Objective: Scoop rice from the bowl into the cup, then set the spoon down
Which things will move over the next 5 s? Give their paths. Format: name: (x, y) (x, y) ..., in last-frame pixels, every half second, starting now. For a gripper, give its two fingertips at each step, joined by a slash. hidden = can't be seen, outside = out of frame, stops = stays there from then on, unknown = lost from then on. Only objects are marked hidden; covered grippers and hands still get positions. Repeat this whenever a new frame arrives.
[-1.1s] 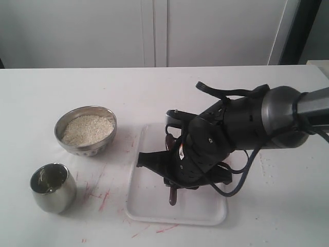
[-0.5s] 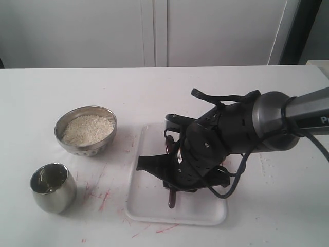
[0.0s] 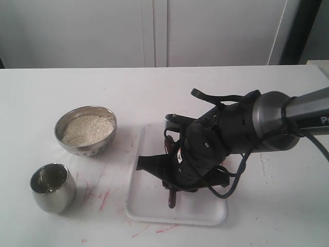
robot's right gripper: (166, 184)/(175, 186) (164, 182)/(178, 184) (159, 85)/(167, 84) outside outside outside outside outside (295, 206)/(295, 206) (294, 207)/(294, 207) (298, 203)/(298, 203)

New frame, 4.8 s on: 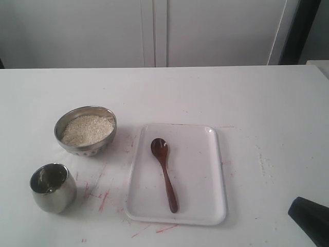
robot's right gripper: (294, 207)/(294, 207) (325, 183)/(326, 183) outside outside outside outside outside stops

